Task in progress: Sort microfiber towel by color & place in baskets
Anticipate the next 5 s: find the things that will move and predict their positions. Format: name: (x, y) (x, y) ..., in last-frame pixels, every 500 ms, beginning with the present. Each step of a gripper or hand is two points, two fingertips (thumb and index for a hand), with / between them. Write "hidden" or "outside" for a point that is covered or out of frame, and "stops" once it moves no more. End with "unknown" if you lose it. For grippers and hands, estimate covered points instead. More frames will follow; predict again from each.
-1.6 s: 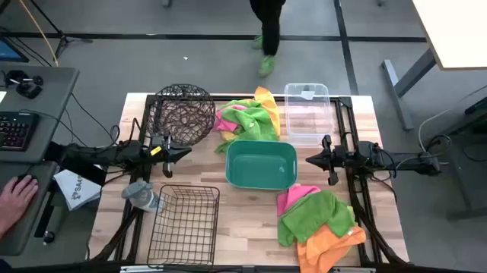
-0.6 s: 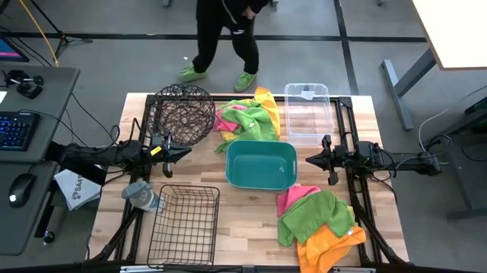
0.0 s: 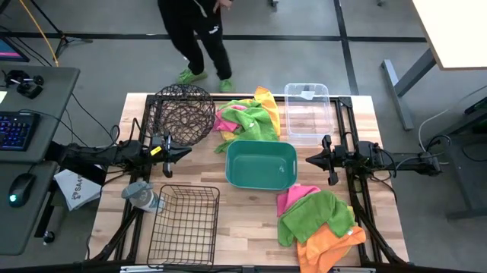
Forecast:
hand on the right: (215, 11)/(228, 10) (236, 13)/(245, 17) (252, 17)/(255, 23) (245, 22)/(245, 27) (248, 19)/(249, 25) (248, 19)/(250, 26) (243, 23)/(246, 30) (243, 11)/(247, 20) outside outside outside

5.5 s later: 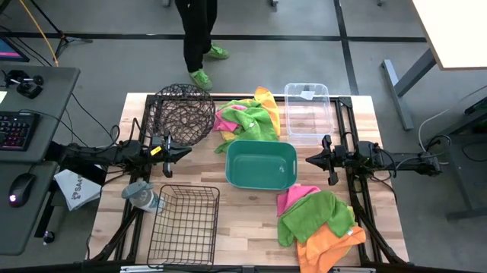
green towel: (314, 216) (314, 216) (314, 216) (314, 216) (314, 216) (314, 216) (314, 206) (322, 126) (320, 96) (310, 104) (305, 93)
right gripper: (306, 159)/(306, 161) (313, 149)/(313, 151) (323, 138)/(323, 139) (325, 158)/(328, 162) (321, 191)/(329, 199) (314, 196)/(322, 205) (321, 189)/(323, 191) (338, 117)/(338, 119) (332, 90)/(332, 93) (315, 93)/(316, 95) (316, 84)/(316, 86)

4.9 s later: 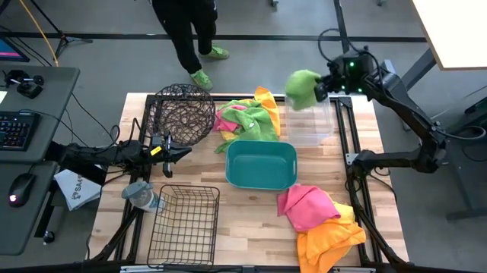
green towel: (303, 89) (312, 111) (309, 115) (306, 118) stops
green towel: (250, 125) (250, 125) (250, 125) (250, 125) (250, 125) (250, 126) (248, 125) (264, 114) (308, 89) (302, 111) (309, 112)
right gripper: (315, 80)/(316, 83) (318, 99)/(319, 101) (308, 103)/(312, 106) (299, 107)/(304, 111) (284, 114)/(290, 119) (261, 125)/(267, 132) (250, 129)/(254, 133) (268, 117)/(270, 120) (314, 94)/(315, 96) (309, 110)/(310, 112) (317, 111)/(319, 113)
hand on the left: outside outside outside outside (123, 18)/(130, 26) (103, 17)/(113, 32) (87, 13)/(99, 32) (74, 7)/(83, 26) (56, 3)/(64, 22) (80, 19)/(90, 37) (90, 19)/(104, 36)

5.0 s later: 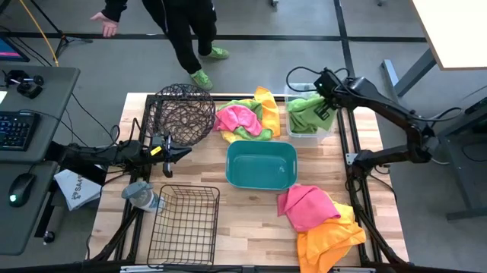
green towel: (246, 119) (246, 119) (246, 119) (246, 119) (246, 119) (246, 119) (246, 119) (246, 119) (246, 118) (246, 101) (281, 99)
right gripper: (317, 111)/(319, 113) (315, 101)/(317, 103) (302, 124)/(304, 127) (300, 126)/(303, 129) (298, 112)/(306, 118) (261, 96)/(275, 107) (245, 104)/(254, 112) (243, 107)/(251, 113) (246, 108)/(249, 111) (254, 96)/(256, 99) (291, 88)/(293, 91)
hand on the left: (90, 19)/(104, 36) (84, 13)/(94, 31) outside (100, 31)/(107, 39) (119, 37)/(125, 42) (139, 29)/(147, 34) (129, 36)/(134, 41) (133, 35)/(140, 39) (139, 35)/(145, 39) (134, 37)/(140, 42) (120, 38)/(126, 43)

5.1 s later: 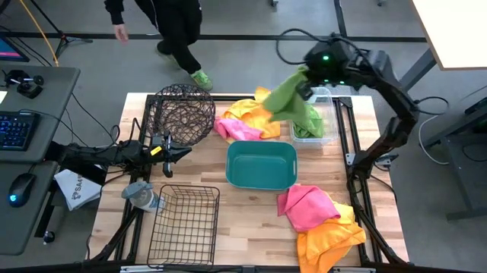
green towel: (289, 100) (314, 87) (311, 102) (311, 115) (308, 121) stops
right gripper: (300, 87)/(301, 89) (324, 80)/(325, 83) (325, 88)/(327, 91) (319, 112)/(321, 114) (311, 128)/(315, 131) (310, 125)/(316, 129) (309, 123)/(317, 128) (309, 132)/(319, 138) (311, 160)/(320, 166) (313, 187)/(321, 195) (320, 194)/(329, 203)
hand on the left: (117, 38)/(123, 43) (111, 27)/(119, 32) (116, 15)/(126, 20) outside outside outside outside outside outside outside (108, 8)/(113, 7)

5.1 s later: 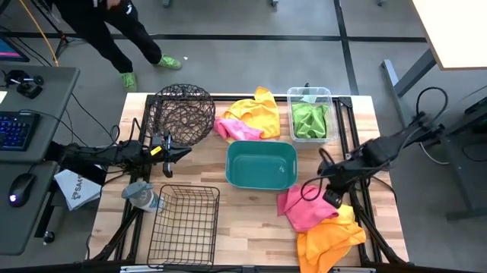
pink towel: (307, 206) (307, 206) (307, 206) (307, 205) (303, 194) (288, 178) (263, 171) (260, 170) (257, 170) stops
right gripper: (323, 193)/(332, 202) (334, 208)/(344, 216) (331, 212)/(340, 220) (332, 213)/(337, 217) (321, 188)/(322, 191) (294, 160)/(295, 162) (266, 168)/(268, 170) (249, 164)/(257, 171) (240, 151)/(248, 158) (230, 134)/(238, 142) (229, 137)/(236, 144)
hand on the left: (108, 8)/(113, 7) outside outside outside (78, 11)/(78, 19) (54, 19)/(56, 27) (58, 18)/(59, 27) (95, 12)/(95, 20) (154, 16)/(150, 23) (215, 24)/(208, 29) (259, 20)/(252, 25)

